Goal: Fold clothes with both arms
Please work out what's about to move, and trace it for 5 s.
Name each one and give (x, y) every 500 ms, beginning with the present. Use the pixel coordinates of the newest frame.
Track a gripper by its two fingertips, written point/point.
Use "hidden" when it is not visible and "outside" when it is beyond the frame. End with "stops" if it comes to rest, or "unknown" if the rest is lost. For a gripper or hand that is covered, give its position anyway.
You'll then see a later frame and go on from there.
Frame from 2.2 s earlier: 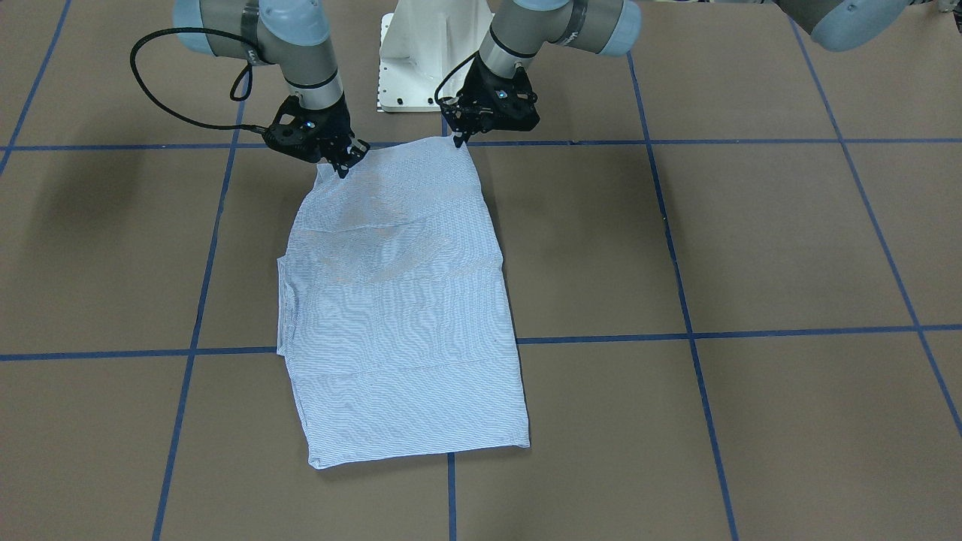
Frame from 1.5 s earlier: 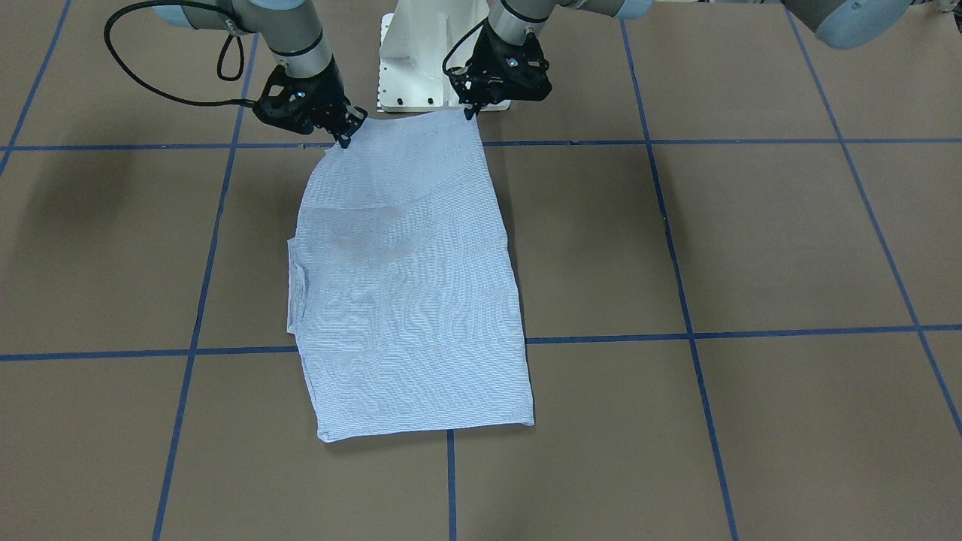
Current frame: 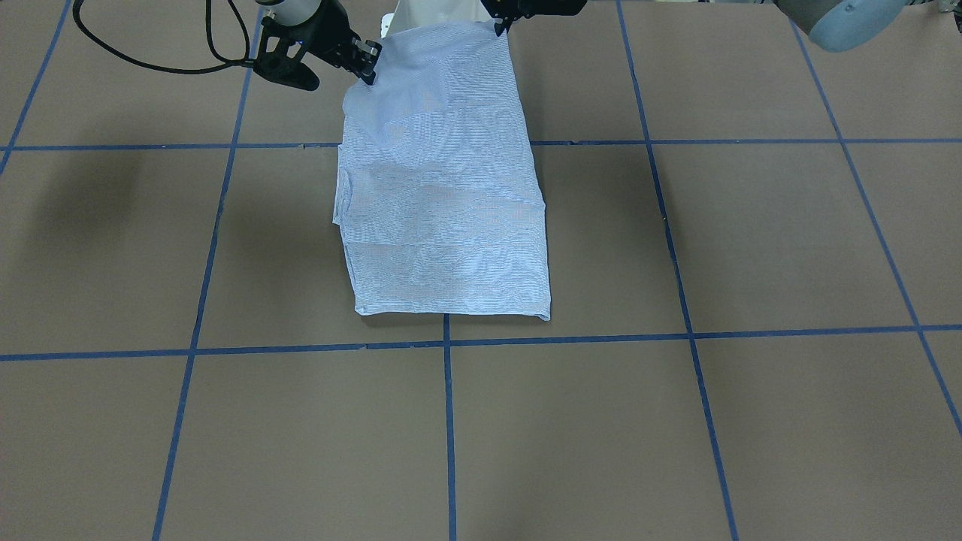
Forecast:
light blue striped shirt: (442, 180) (443, 200) (443, 220) (445, 230) (448, 238) (448, 241) stops
robot's left gripper: (501, 35)/(501, 35) (517, 87)/(516, 87) (520, 147)/(520, 147) (530, 191)/(529, 191) (533, 224)/(533, 224) (534, 252)/(533, 252) (538, 260)/(537, 260) (551, 264)/(532, 266) (598, 278)/(548, 285) (628, 287)/(575, 294) (634, 288)/(582, 295)
robot's right gripper: (371, 81)/(370, 81) (360, 130)/(360, 130) (362, 179)/(361, 179) (377, 207)/(376, 207) (381, 243)/(380, 242) (391, 263)/(390, 262) (390, 276)/(389, 275) (399, 285)/(375, 276) (416, 279)/(365, 266) (445, 246)/(395, 240) (459, 201)/(406, 203)

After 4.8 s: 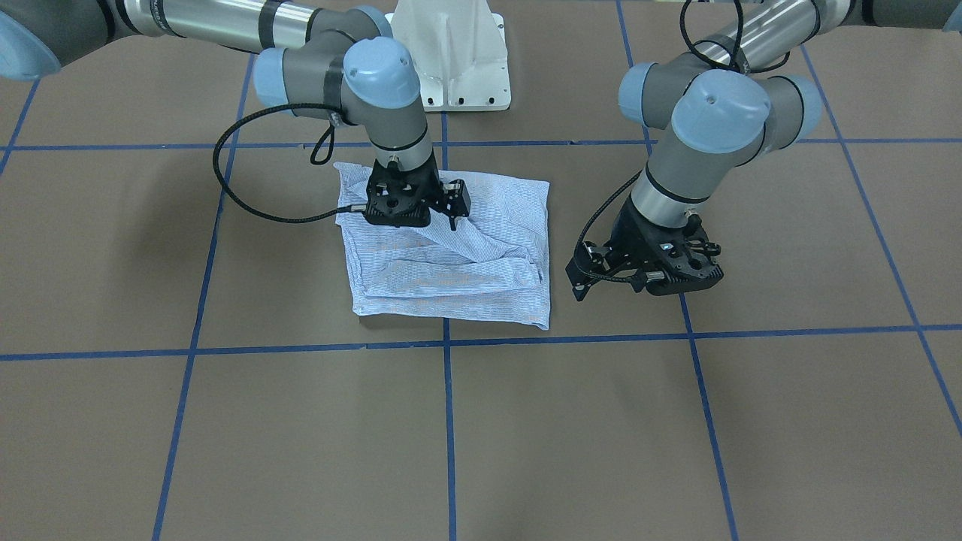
robot's right gripper: (451, 228)/(400, 225) (467, 174)/(416, 178) (495, 166)/(446, 167) (495, 185)/(447, 184) (489, 193)/(441, 190) (480, 204)/(432, 202) (456, 231)/(406, 230) (441, 246)/(391, 247) (420, 272)/(378, 275) (437, 279)/(394, 287) (446, 232)/(404, 241)

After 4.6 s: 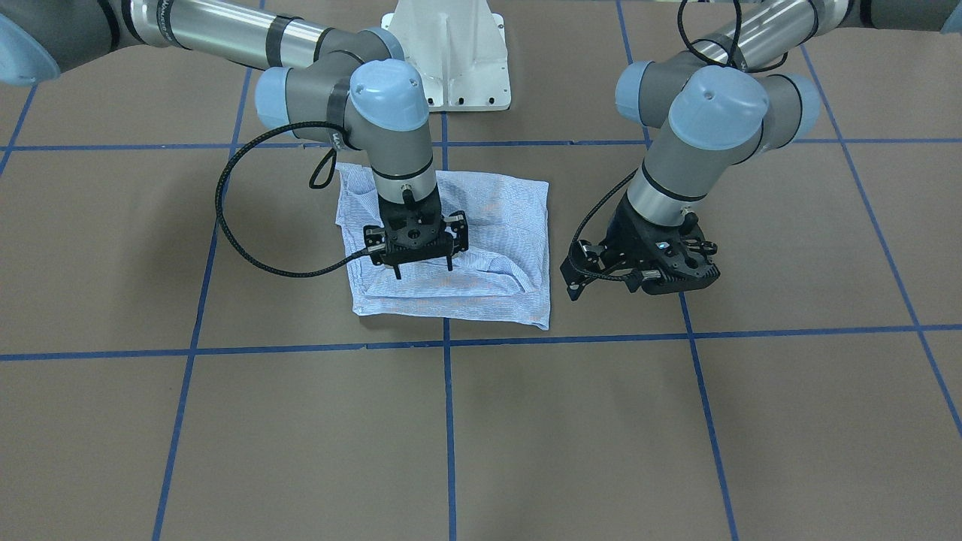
light blue striped shirt: (448, 246) (448, 246) (448, 246) (448, 246) (448, 246) (448, 247) (448, 249) (448, 252) (444, 257) (433, 264) (432, 264)
robot's left gripper: (627, 288)/(574, 295) (629, 288)/(576, 295) (631, 288)/(578, 295) (632, 288)/(579, 295) (632, 288)/(579, 295) (632, 288)/(579, 295) (629, 288)/(576, 295) (626, 287)/(573, 294) (624, 286)/(571, 293) (624, 286)/(571, 292) (650, 281)/(593, 279)
robot's right gripper: (447, 265)/(402, 273) (441, 217)/(402, 228) (428, 189)/(400, 201) (426, 186)/(402, 199) (423, 184)/(403, 195) (411, 193)/(410, 193) (393, 218)/(392, 219) (366, 265)/(365, 265) (358, 301)/(358, 301) (353, 312)/(332, 321) (286, 326)/(221, 347)

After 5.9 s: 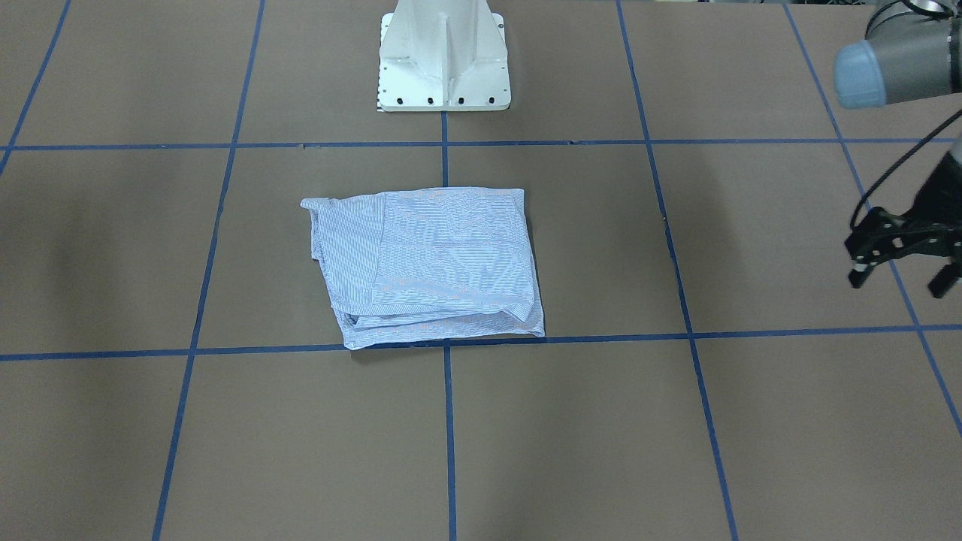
robot's left gripper: (926, 293)/(853, 284) outside outside outside outside outside outside stops

